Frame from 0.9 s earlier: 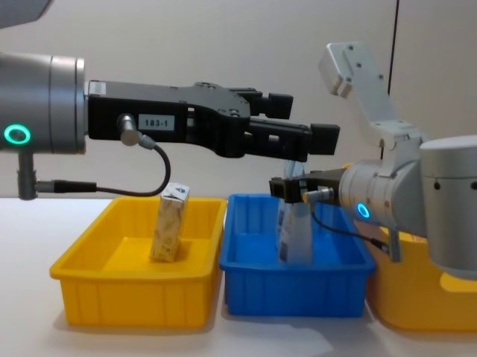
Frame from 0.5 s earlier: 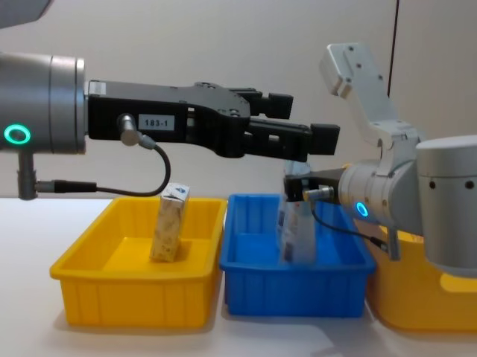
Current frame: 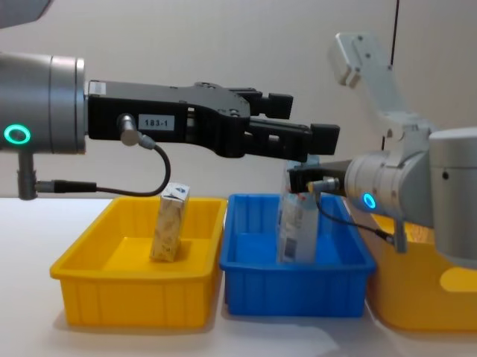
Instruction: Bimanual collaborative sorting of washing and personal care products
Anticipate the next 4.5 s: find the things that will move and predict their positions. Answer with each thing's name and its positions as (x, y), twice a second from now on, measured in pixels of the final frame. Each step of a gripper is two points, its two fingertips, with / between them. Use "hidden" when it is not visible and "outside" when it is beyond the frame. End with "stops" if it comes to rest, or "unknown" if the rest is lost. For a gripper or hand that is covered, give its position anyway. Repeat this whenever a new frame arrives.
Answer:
white and light blue tube: (299, 219) (295, 166) (308, 115) (355, 87) (398, 114) (444, 200) (467, 259) (467, 268) stops
right gripper: (290, 180)/(297, 177) (293, 123)/(300, 121) (312, 68)/(319, 67) (359, 40)/(366, 40) (398, 69)/(405, 68) (413, 107)/(426, 105) (406, 114)/(426, 112) (391, 110)/(414, 109) (378, 110)/(401, 111) (367, 110)/(391, 112)

